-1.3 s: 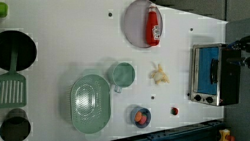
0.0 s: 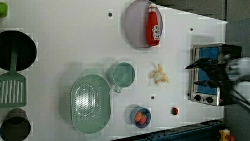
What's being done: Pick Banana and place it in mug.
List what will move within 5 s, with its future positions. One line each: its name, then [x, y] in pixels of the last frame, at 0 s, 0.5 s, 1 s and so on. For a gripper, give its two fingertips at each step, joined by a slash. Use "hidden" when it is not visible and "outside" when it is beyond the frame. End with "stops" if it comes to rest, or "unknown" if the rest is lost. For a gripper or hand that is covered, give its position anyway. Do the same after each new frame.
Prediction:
peeled toy banana: [160, 76] [160, 76] [160, 76] [160, 77] [164, 78] [189, 75] [214, 70] [185, 79] [153, 81] [128, 85] [128, 86]
black robot gripper: [185, 69]/[194, 83] [169, 71]/[177, 84] [159, 72]/[168, 84] [154, 76]/[162, 84] [158, 77]/[165, 81] [183, 72]/[192, 79] [208, 66]/[218, 75] [179, 75]/[190, 82] [148, 79]/[158, 86] [123, 83]/[131, 90] [121, 81]/[130, 92]

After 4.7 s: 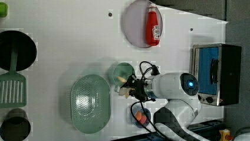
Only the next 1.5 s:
peeled toy banana: [125, 88] [129, 84] [125, 80] [119, 76]
black robot gripper: [121, 87]/[129, 93] [121, 77]/[130, 91] [145, 70]/[154, 88] [173, 65]/[183, 85]

